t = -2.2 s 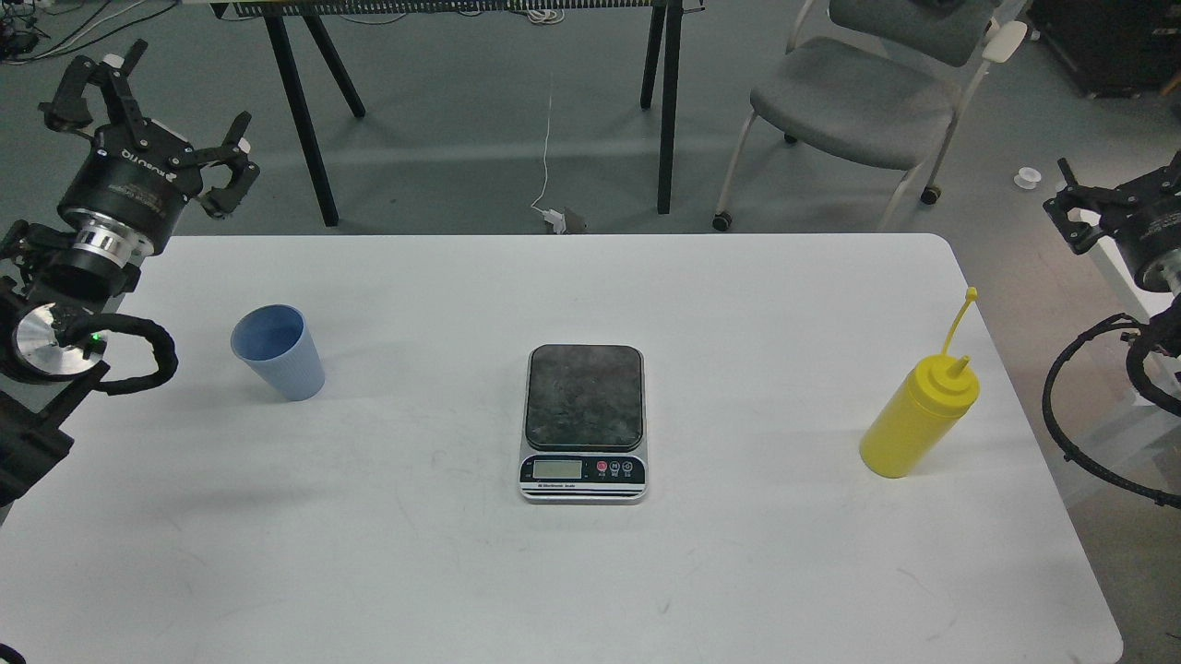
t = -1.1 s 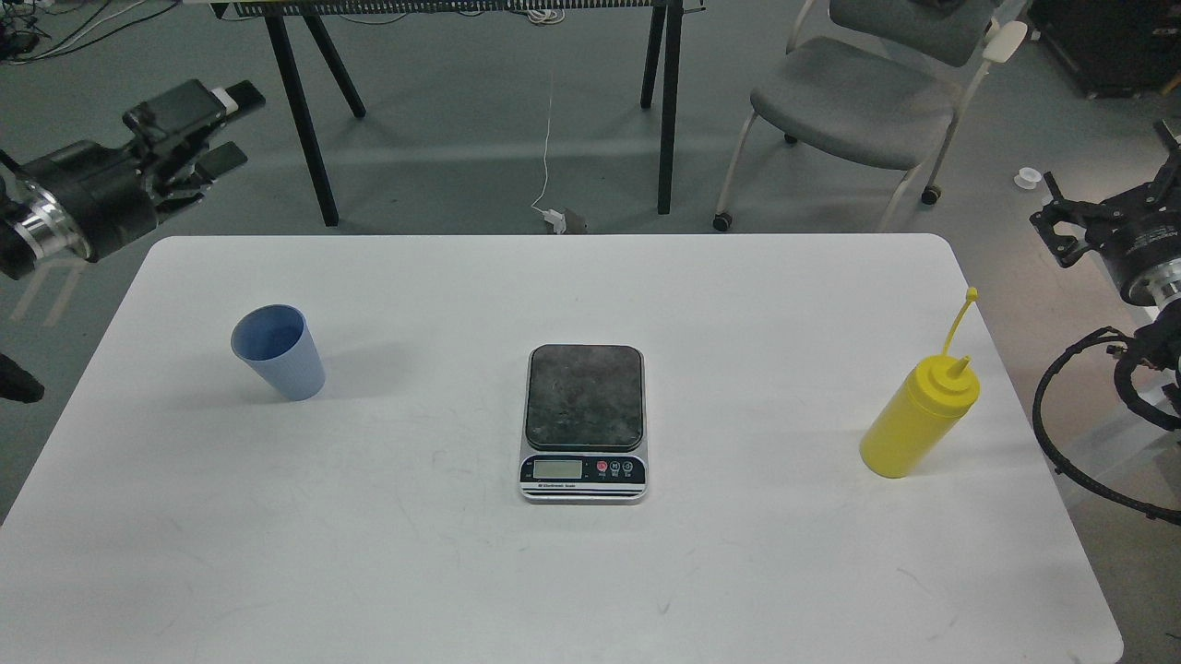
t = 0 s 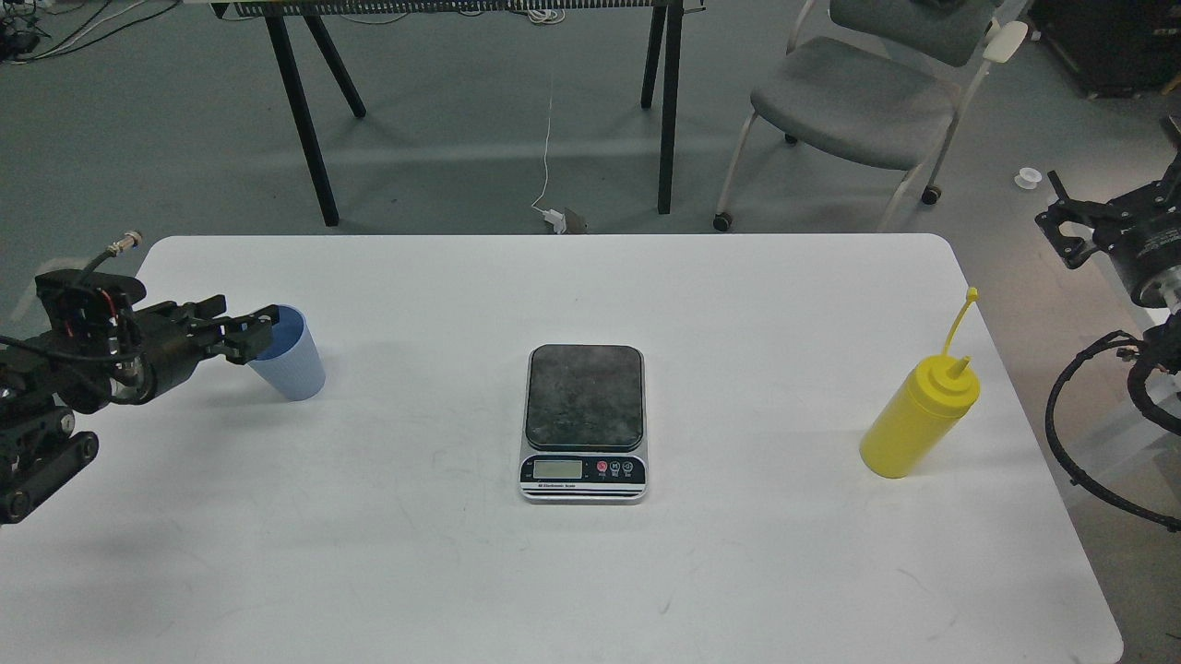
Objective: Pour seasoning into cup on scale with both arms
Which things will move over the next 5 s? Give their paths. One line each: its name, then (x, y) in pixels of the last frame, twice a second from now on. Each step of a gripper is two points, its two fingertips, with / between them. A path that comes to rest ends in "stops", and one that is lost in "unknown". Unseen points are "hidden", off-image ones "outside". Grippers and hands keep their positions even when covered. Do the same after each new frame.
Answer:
blue plastic cup: (279, 352) (282, 351) (293, 339) (355, 290) (508, 289) (589, 350) (591, 358) stops
robot's left gripper: (274, 313)/(230, 304) (258, 318)/(248, 316) (254, 318)/(251, 317) (324, 250)/(324, 250) (533, 244)/(533, 244) (576, 308)/(575, 307) (586, 321)/(572, 309) (586, 307)/(543, 273) (536, 6)/(511, 69) outside/(394, 28) outside/(374, 46)
robot's right gripper: (1164, 121)/(1060, 168) (1166, 122)/(1061, 169) (1175, 121)/(1069, 168) outside/(1121, 160) outside/(1153, 169) outside/(1158, 169) outside/(1171, 170) outside/(1167, 172) outside/(1144, 260) (1126, 393)/(1031, 426) (1005, 456)/(922, 479)

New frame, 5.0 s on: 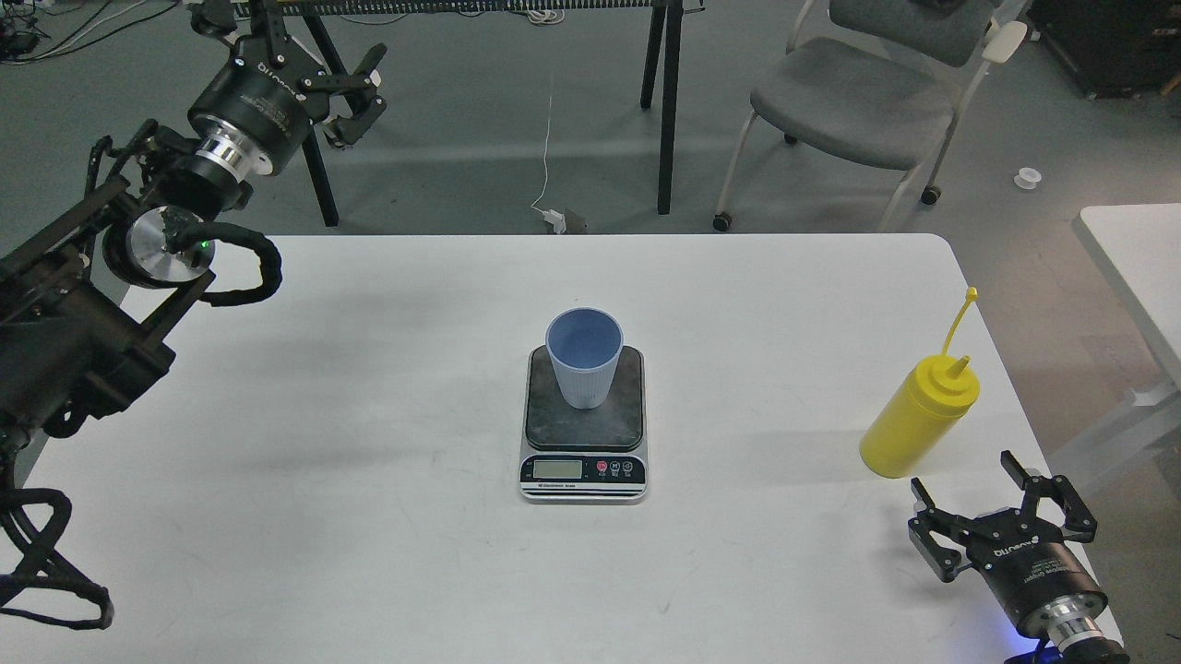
yellow squeeze bottle: (919, 415) (919, 415) (917, 412) (908, 401) (908, 379) (958, 253) (860, 165) (750, 114) (658, 130) (617, 169) (587, 187)
robot's left gripper: outside/(374, 46) outside/(361, 41) outside/(359, 40) outside/(350, 39) outside/(347, 38) outside/(298, 23) outside/(290, 42) outside/(296, 42) outside/(289, 42) stops
robot's right gripper: (1005, 455)/(921, 478) (972, 415)/(891, 438) (953, 416)/(875, 436) (938, 387)/(873, 403) (925, 382)/(889, 389) (978, 225)/(937, 240) (870, 85)/(838, 118) (713, 103)/(713, 131) (614, 127)/(635, 134) (561, 203)/(585, 193) (566, 197)/(591, 186)

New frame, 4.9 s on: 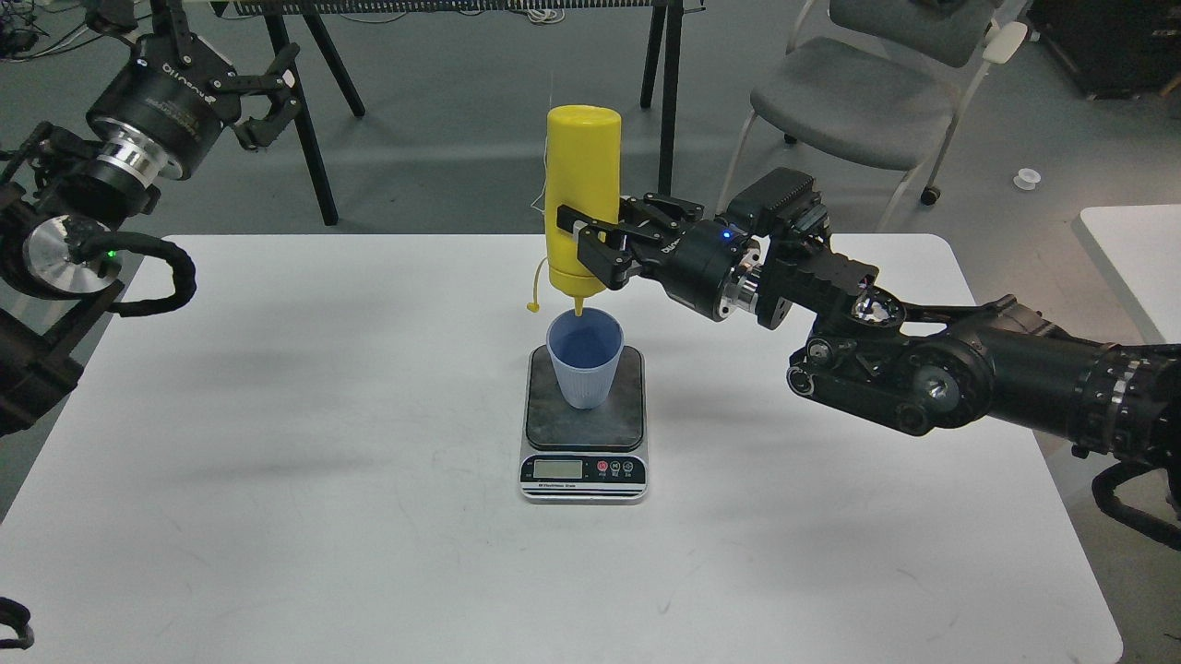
yellow squeeze bottle: (583, 201) (700, 146) (837, 121) (869, 246) (885, 362) (892, 403) (897, 408) (903, 414) stops
robot's right gripper: (561, 215)/(585, 203) (711, 81)/(726, 98) (858, 103)/(840, 137) (883, 232)/(848, 255) (898, 358)/(865, 372) (907, 393)/(872, 407) (908, 397)/(852, 420) (934, 398)/(857, 426) (951, 445)/(873, 476) (1121, 354)/(1023, 390) outside/(1154, 154)

